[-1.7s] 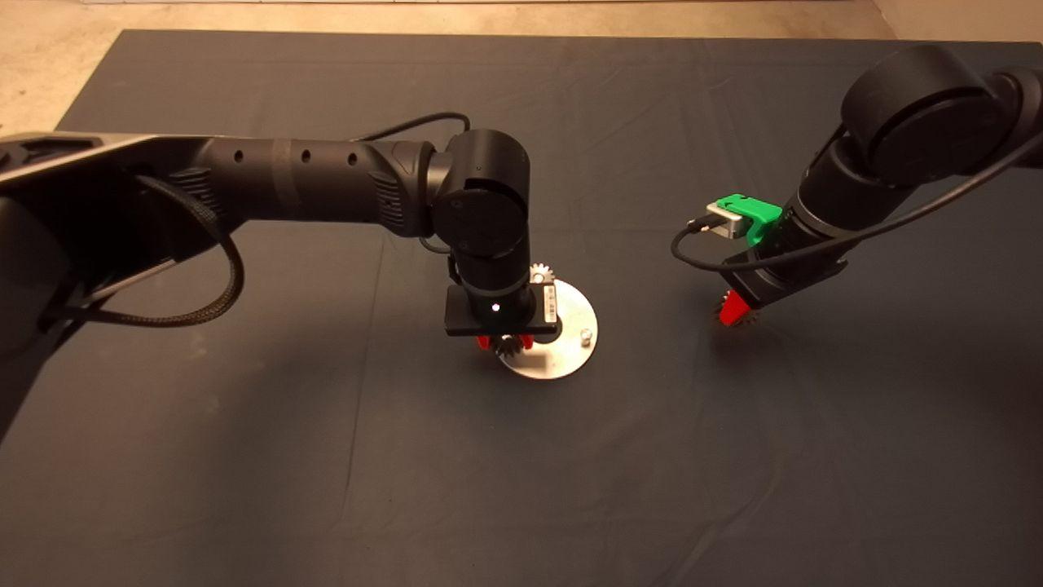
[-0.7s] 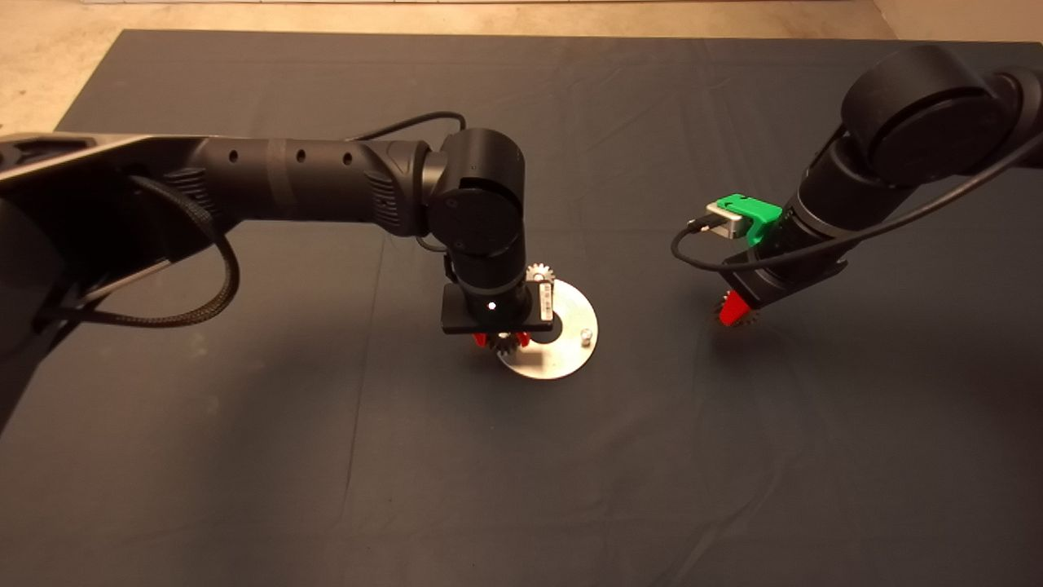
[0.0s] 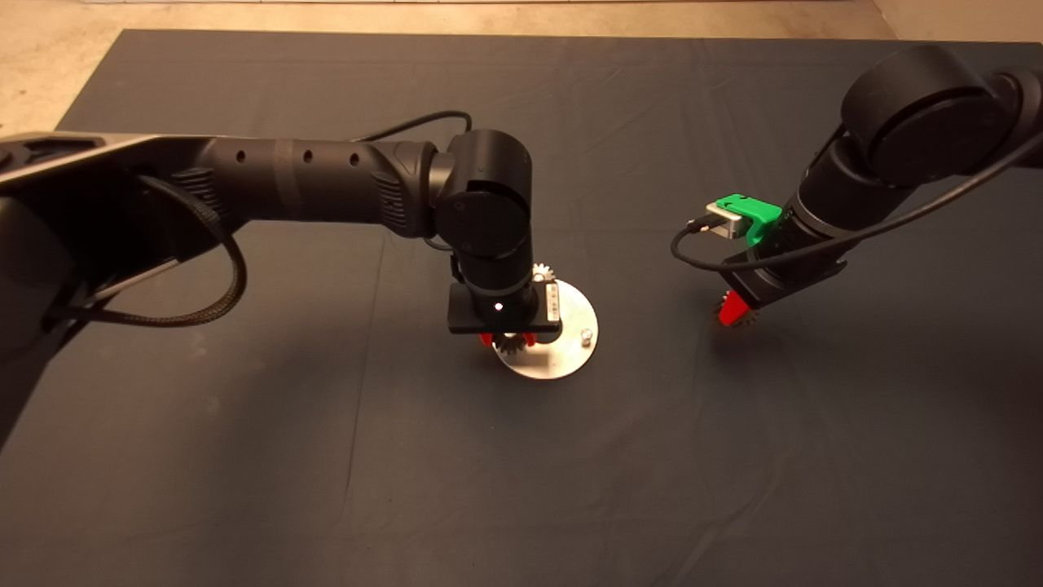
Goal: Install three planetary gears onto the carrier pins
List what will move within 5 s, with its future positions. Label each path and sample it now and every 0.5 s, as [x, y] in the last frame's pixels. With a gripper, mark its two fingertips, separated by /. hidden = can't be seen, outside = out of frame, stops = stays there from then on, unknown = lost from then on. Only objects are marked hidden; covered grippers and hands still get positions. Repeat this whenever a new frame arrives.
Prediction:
silver planetary gear: [737, 310] [737, 310] [737, 310] [737, 311] [737, 311] [737, 311] [737, 311] [737, 311] [719, 311] [697, 309] [674, 308]
robot's left gripper: [502, 344]/[525, 343] [502, 347]/[525, 345] [499, 346]/[521, 344] [500, 346]/[523, 345] [505, 347]/[527, 345] [506, 348]/[528, 346] [501, 348]/[524, 346] [500, 348]/[523, 346] [498, 352]/[523, 349] [487, 352]/[522, 348] [420, 369]/[465, 365]
robot's right gripper: [731, 318]/[754, 309] [730, 319]/[753, 309] [731, 320]/[753, 310] [731, 320]/[753, 311] [731, 320]/[753, 311] [731, 320]/[753, 311] [731, 321]/[753, 311] [731, 321]/[753, 311] [732, 321]/[754, 312] [731, 322]/[753, 312] [682, 317]/[703, 306]

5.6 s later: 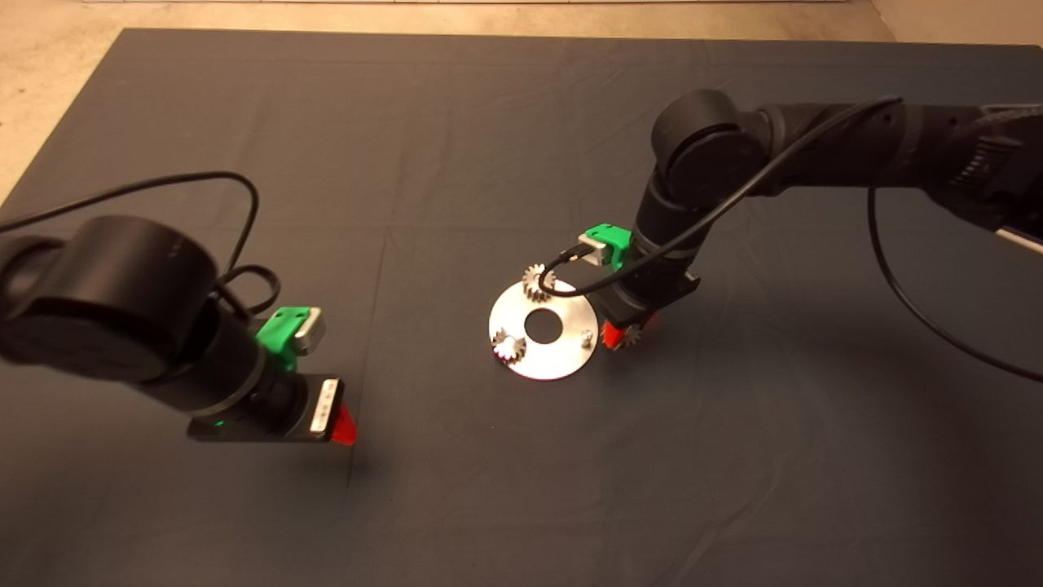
silver planetary gear: [626, 333] [617, 337] [607, 337] [604, 329] [598, 317] [592, 321] [587, 328] [583, 335] stops
robot's left gripper: [280, 438]/[345, 435] [218, 477]/[298, 472] [210, 484]/[291, 479] [210, 484]/[291, 479] [210, 484]/[291, 479] [209, 485]/[290, 479] [196, 489]/[279, 483] [182, 497]/[266, 490] [166, 514]/[252, 507] [159, 521]/[247, 513] [158, 522]/[246, 514]
robot's right gripper: [614, 340]/[635, 329] [603, 346]/[623, 335] [592, 346]/[613, 336] [591, 335]/[611, 324] [589, 322]/[610, 311] [582, 325]/[603, 314] [576, 334]/[597, 322] [572, 341]/[593, 330] stops

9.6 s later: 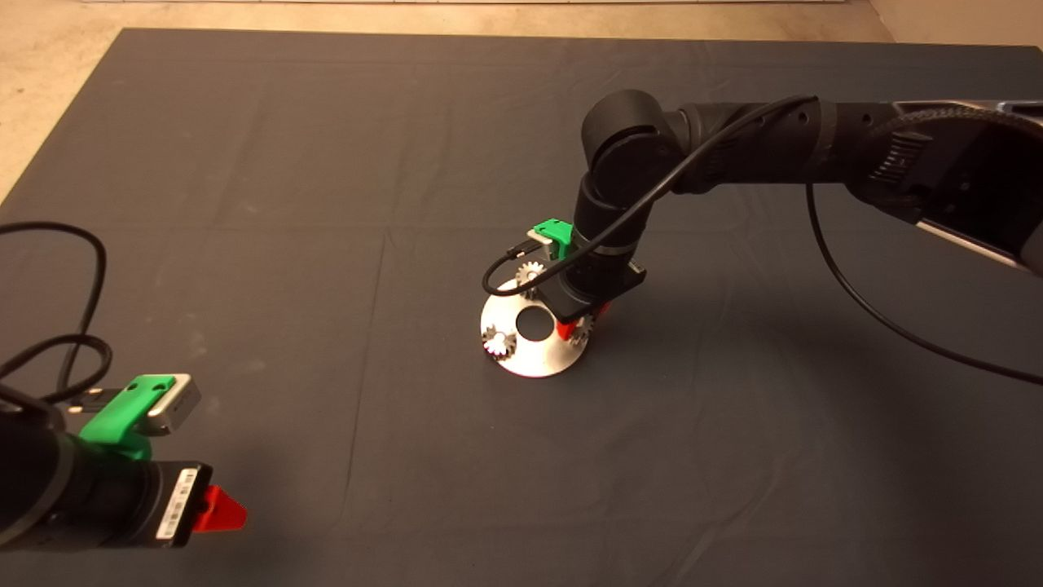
robot's left gripper: [141, 527]/[230, 522] [141, 527]/[230, 522] [141, 527]/[230, 522] [134, 530]/[225, 523] [127, 532]/[218, 524] [119, 541]/[212, 533] [100, 552]/[195, 543] stops

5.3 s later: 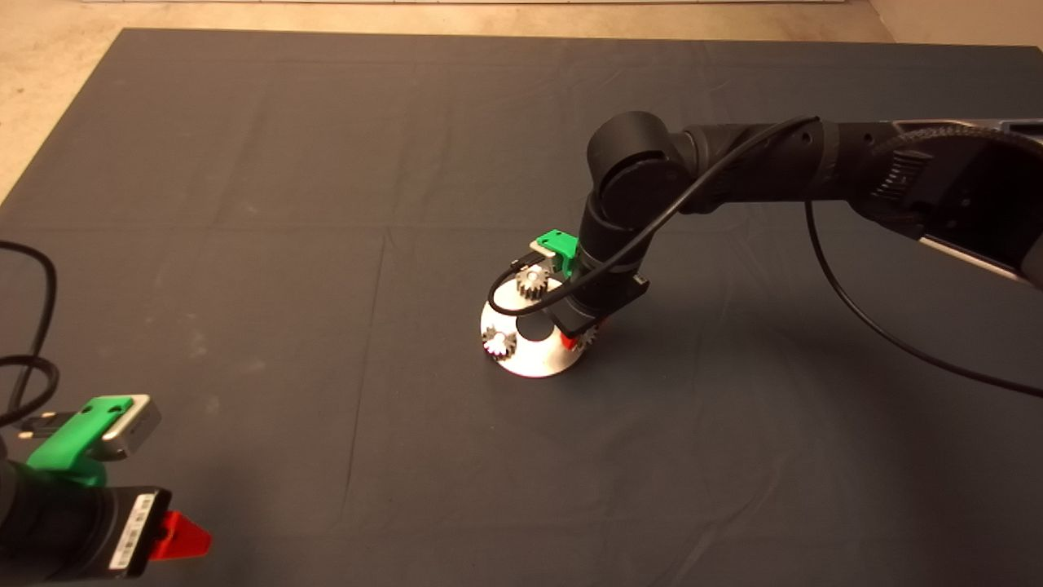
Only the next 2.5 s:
robot's left gripper: [97, 558]/[193, 548] [97, 558]/[193, 548] [97, 558]/[193, 548] [94, 560]/[190, 549] [92, 560]/[193, 553] outside
robot's right gripper: [570, 342]/[590, 330] [570, 342]/[590, 330] [569, 342]/[591, 329] [567, 344]/[594, 328] [614, 336]/[646, 312] [789, 413]/[839, 391]

